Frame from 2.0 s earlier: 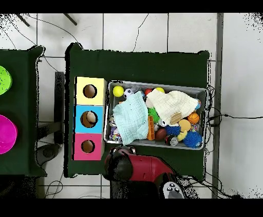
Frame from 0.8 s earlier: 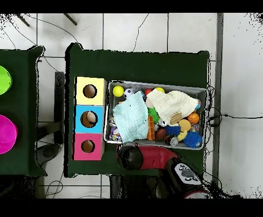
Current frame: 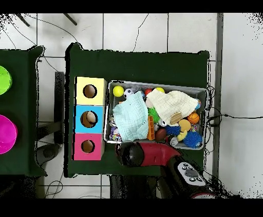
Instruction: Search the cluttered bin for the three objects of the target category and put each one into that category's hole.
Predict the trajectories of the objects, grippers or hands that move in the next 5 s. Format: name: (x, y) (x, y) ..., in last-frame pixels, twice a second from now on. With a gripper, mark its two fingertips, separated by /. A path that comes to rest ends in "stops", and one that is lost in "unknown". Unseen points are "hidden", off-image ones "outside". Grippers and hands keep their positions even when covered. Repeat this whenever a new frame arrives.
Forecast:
gripper: (123, 146)/(130, 145) (123, 141)/(132, 140) (126, 134)/(135, 133) (127, 120)/(135, 119) (126, 106)/(134, 105) (125, 94)/(134, 94) (128, 88)/(136, 87) (131, 83)/(139, 82) (130, 85)/(138, 84) (126, 92)/(133, 90) (125, 93)/(133, 90)

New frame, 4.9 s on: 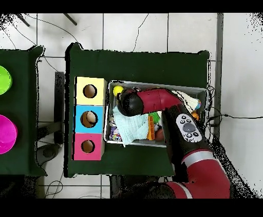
gripper: (125, 93)/(132, 90) (126, 93)/(133, 90) (130, 95)/(137, 92) (133, 94)/(141, 92) (139, 92)/(147, 90) (137, 86)/(145, 84) (134, 86)/(141, 84) (131, 88)/(139, 86) (132, 89)/(140, 86) (136, 90)/(144, 87) (136, 89)/(144, 87)

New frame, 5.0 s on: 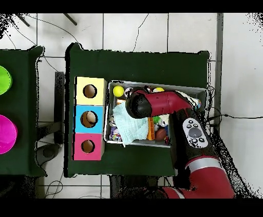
gray and blue animal figure: hidden hidden hidden hidden hidden hidden hidden (141, 105) (124, 111) (99, 121) (75, 127)
orange toy block: (125, 103) (125, 103) (125, 103) (119, 102) (119, 102) (119, 101) (121, 102) stops
gripper: (136, 89)/(144, 87) (136, 89)/(144, 87) (136, 91)/(143, 89) (142, 91)/(144, 91) (143, 93)/(144, 93) (144, 93)/(145, 93) (154, 95)/(154, 95) (158, 94)/(159, 94) (143, 100)/(144, 100) (118, 112)/(120, 112) (94, 120)/(95, 120)

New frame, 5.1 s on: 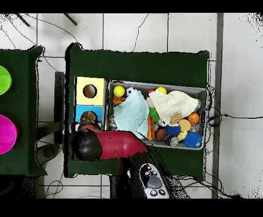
gray and blue animal figure: (70, 128) (68, 127) (77, 119) (77, 119) (87, 117) (89, 117) (91, 116) stops
gripper: (88, 120)/(89, 120) (87, 116)/(88, 116) (95, 116)/(95, 117) (96, 116)/(96, 116) (96, 118)/(96, 118) (96, 118)/(96, 118) (96, 118)/(96, 118) (103, 123)/(103, 123) (108, 123)/(108, 123) (123, 119)/(123, 119) (139, 121)/(139, 121)

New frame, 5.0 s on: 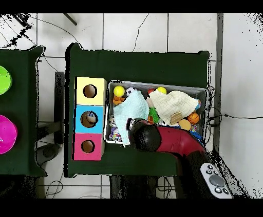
gripper: (138, 121)/(138, 121) (145, 118)/(145, 118) (149, 111)/(149, 111) (151, 106)/(151, 106) (145, 108)/(145, 108) (132, 111)/(140, 111) (132, 111)/(140, 110) (130, 114)/(138, 113) (127, 121)/(135, 120) (132, 121)/(134, 121) (134, 120)/(134, 120)

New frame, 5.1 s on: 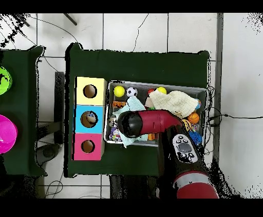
light blue cloth: (131, 120) (131, 120) (129, 111) (129, 110) (137, 108) (152, 108) (165, 114) (179, 127) (185, 131) (183, 130) (180, 127)
gripper: (134, 120)/(134, 120) (135, 124)/(135, 124) (133, 114)/(133, 114) (133, 113)/(133, 113) (141, 113)/(141, 113) (160, 108)/(160, 108) (172, 115)/(172, 115) (186, 127)/(186, 127) (193, 133)/(193, 133) (185, 133)/(194, 133) (181, 134)/(190, 134)

